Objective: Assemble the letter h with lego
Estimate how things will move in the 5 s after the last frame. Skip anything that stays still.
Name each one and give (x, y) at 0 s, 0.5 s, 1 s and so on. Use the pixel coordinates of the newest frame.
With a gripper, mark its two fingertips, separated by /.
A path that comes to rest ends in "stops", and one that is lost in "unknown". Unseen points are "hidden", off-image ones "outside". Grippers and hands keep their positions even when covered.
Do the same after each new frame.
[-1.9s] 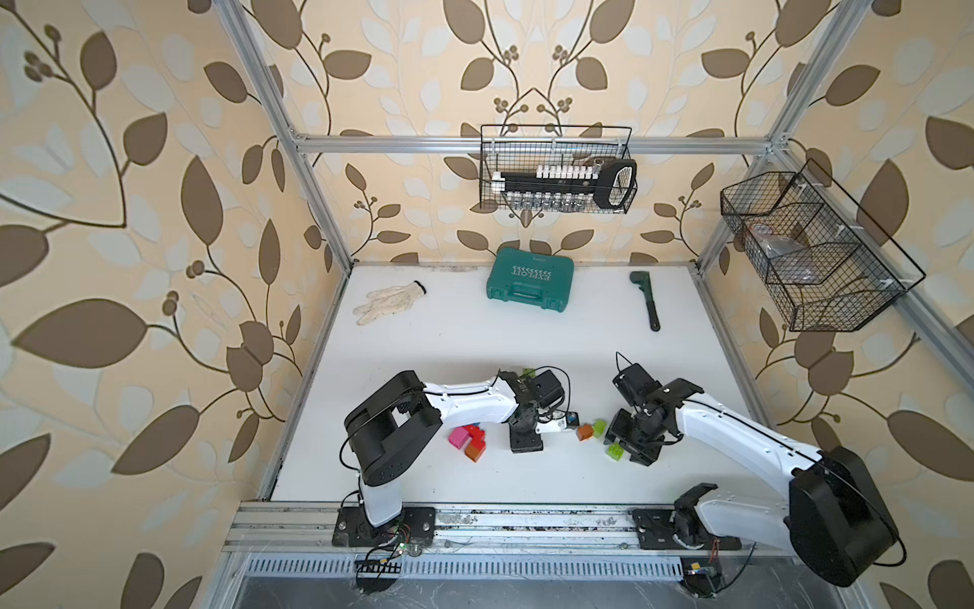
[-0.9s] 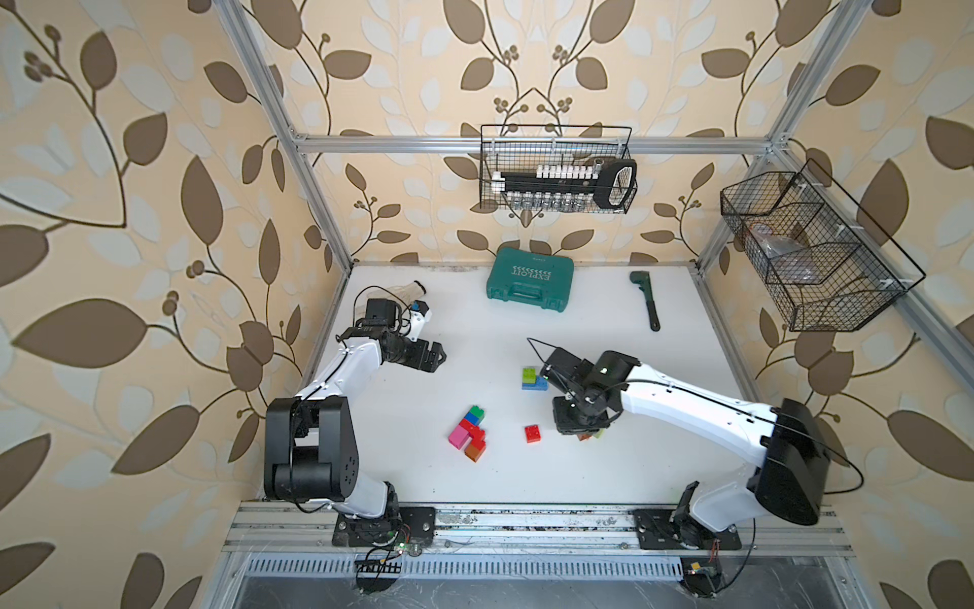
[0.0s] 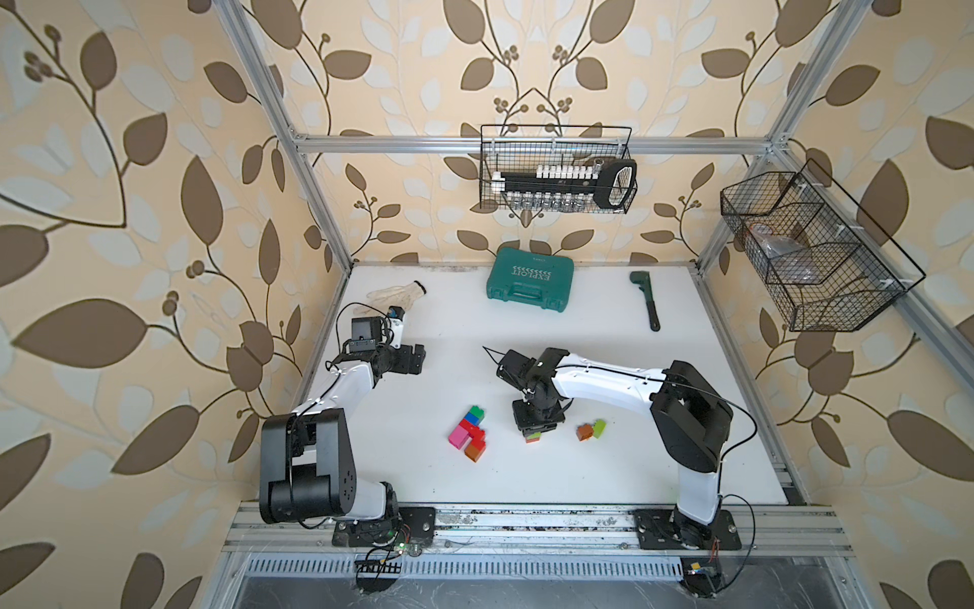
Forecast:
lime green lego brick: (598, 428) (598, 428) (598, 428) (598, 428) (598, 428) (598, 419) (573, 408) (557, 408) stops
robot's left gripper: (388, 350)/(423, 355) (388, 350)/(423, 355) (389, 351)/(424, 355) (392, 354)/(426, 358) (404, 354)/(436, 359) (448, 340)/(472, 355) (525, 352)/(528, 388) (548, 373)/(547, 406) (550, 397)/(548, 422) (551, 395)/(550, 416) (553, 396)/(552, 409)
robot's right gripper: (527, 434)/(537, 432) (527, 436)/(537, 434) (524, 436)/(542, 434) (555, 412)/(581, 414) (592, 418)/(614, 430) (596, 422)/(602, 426) (571, 399)/(576, 402) (549, 406)/(553, 408) (546, 400)/(551, 403) stops

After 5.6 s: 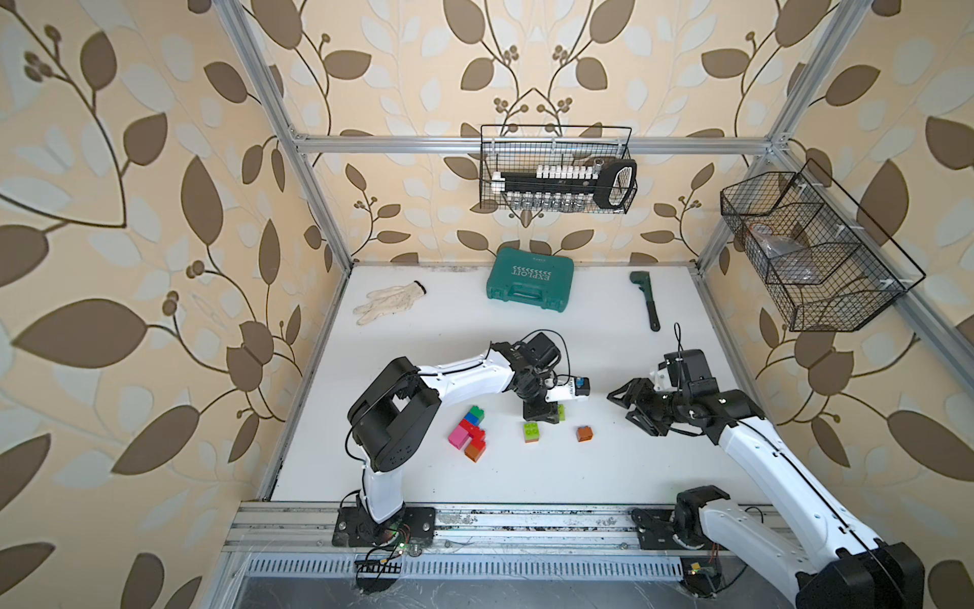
orange lego brick: (584, 432) (584, 432) (584, 432) (584, 433) (584, 435) (584, 437) hidden hidden hidden hidden (554, 394)
robot's left gripper: (555, 408)/(556, 421) (548, 407)/(550, 423) (546, 404)/(550, 428) (537, 372)/(545, 397) (534, 370)/(542, 396) (529, 366)/(538, 390) (517, 355)/(529, 376) (506, 346)/(520, 363) (507, 347)/(520, 364) (515, 351)/(530, 361) (540, 386)/(558, 391)
robot's right gripper: (609, 398)/(624, 415) (621, 420)/(641, 437) (601, 444)/(626, 459) (587, 427)/(609, 450) (583, 431)/(598, 447) (578, 425)/(602, 437) (571, 439)/(600, 434) (569, 443)/(593, 432) (576, 442)/(589, 435) (566, 422)/(575, 415) (553, 394)/(561, 387)

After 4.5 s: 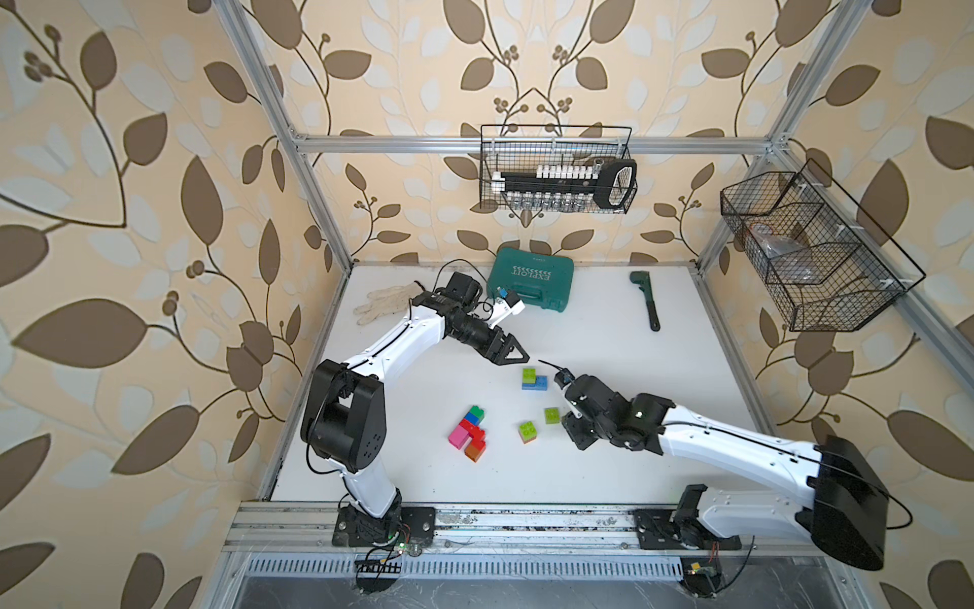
orange lego brick: hidden (554, 394) (549, 390) (552, 391) (554, 391) (555, 415) (554, 413) stops
robot's left gripper: (514, 349)/(528, 360) (539, 385)/(557, 391) (544, 386)/(559, 389) (554, 389)/(562, 393) (553, 390)/(560, 397) (555, 413)/(558, 424) (551, 407)/(553, 418) (556, 404)/(559, 416) stops
robot's right gripper: (567, 424)/(575, 418) (554, 395)/(562, 387) (547, 393)/(555, 385) (549, 395)/(560, 384) (576, 409)/(601, 398) (602, 402)/(628, 413) (603, 403)/(629, 414) (601, 404)/(627, 414) (600, 405)/(627, 416) (606, 400)/(634, 409) (610, 398)/(639, 407)

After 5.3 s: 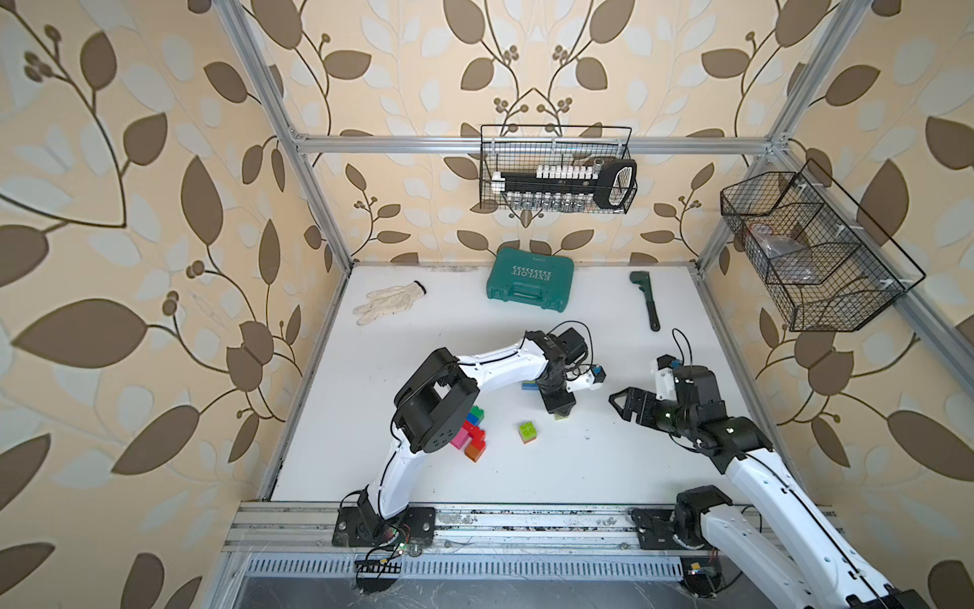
blue and lime lego piece: (533, 379) (533, 379) (533, 379) (533, 379) (533, 379) (533, 382) (553, 393) (566, 411) stops
robot's left gripper: (560, 406)/(564, 416) (560, 403)/(565, 416) (552, 397)/(558, 416) (463, 344)/(486, 364) (417, 364)/(445, 370) stops
robot's right gripper: (612, 400)/(641, 408) (614, 399)/(644, 408) (611, 395)/(639, 402) (541, 394)/(565, 376) (528, 393)/(536, 374) (526, 394)/(529, 385) (546, 375)/(556, 370) (560, 403)/(572, 401) (559, 409)/(570, 407) stops

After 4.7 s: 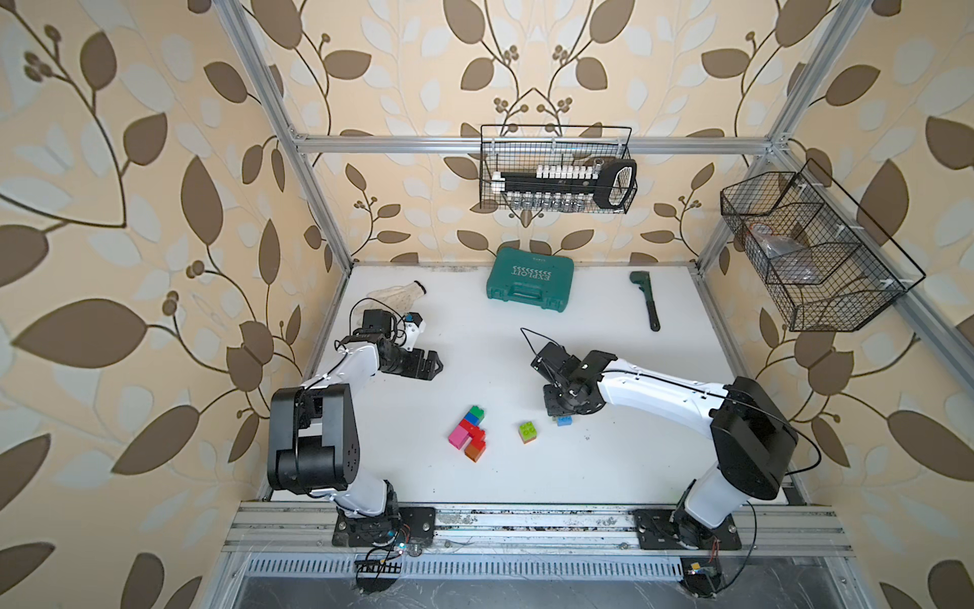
blue and lime lego piece: (562, 414) (558, 414) (551, 416) (533, 418) (520, 421) (509, 423) (504, 423) hidden hidden (507, 420) (507, 419)
robot's right gripper: (555, 408)/(566, 406) (552, 409)/(563, 407) (547, 412)/(558, 411) (536, 415)/(547, 412) (510, 410)/(521, 405) (498, 419)/(507, 412) (495, 421)/(504, 413) (498, 420)/(507, 412) (497, 419)/(506, 411) (499, 428)/(515, 415) (506, 428)/(521, 415)

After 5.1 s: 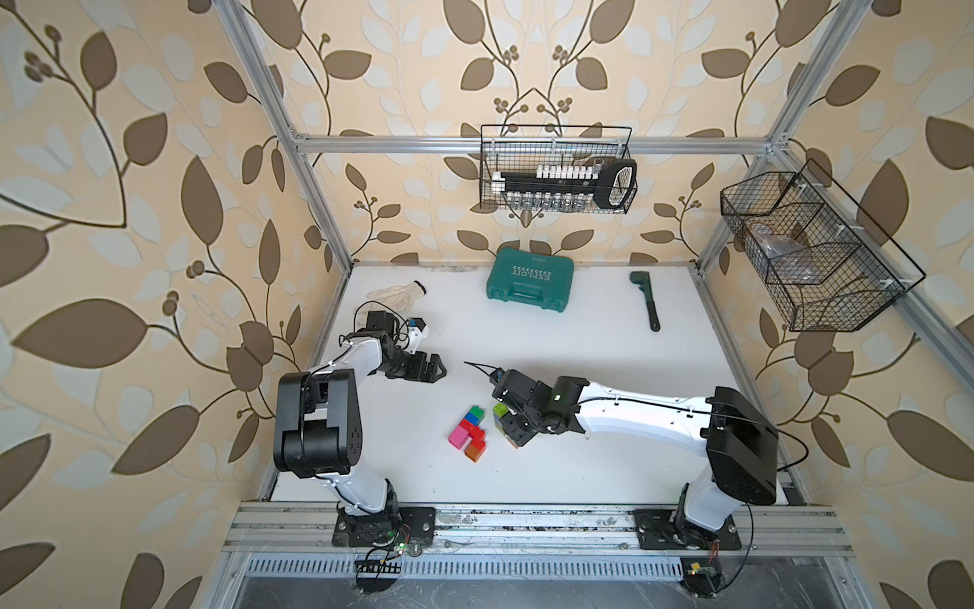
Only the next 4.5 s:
lime green lego brick: (517, 435) hidden hidden hidden (516, 435) (519, 436) (529, 439) (539, 442) stops
lime green lego brick: (502, 426) hidden hidden hidden (501, 426) (503, 428) (510, 433) (518, 438) stops
orange lego brick: (502, 422) hidden hidden hidden (501, 423) (503, 424) (513, 428) (523, 431) stops
red lego brick: (517, 438) hidden hidden hidden (516, 440) (518, 441) (527, 446) (535, 450) stops
blue and lime lego piece: (507, 419) (506, 419) (505, 420) (505, 420) (505, 421) (508, 422) (520, 421) (531, 420) (537, 420) (540, 420)
robot's right gripper: (506, 429)/(522, 417) (509, 432)/(519, 423) (508, 431)/(516, 425) (510, 433)/(517, 426) (511, 435)/(518, 428) (524, 435)/(531, 429) (539, 445)/(544, 443) (537, 437)/(542, 438) (549, 431)/(557, 433) (578, 374)/(598, 369)

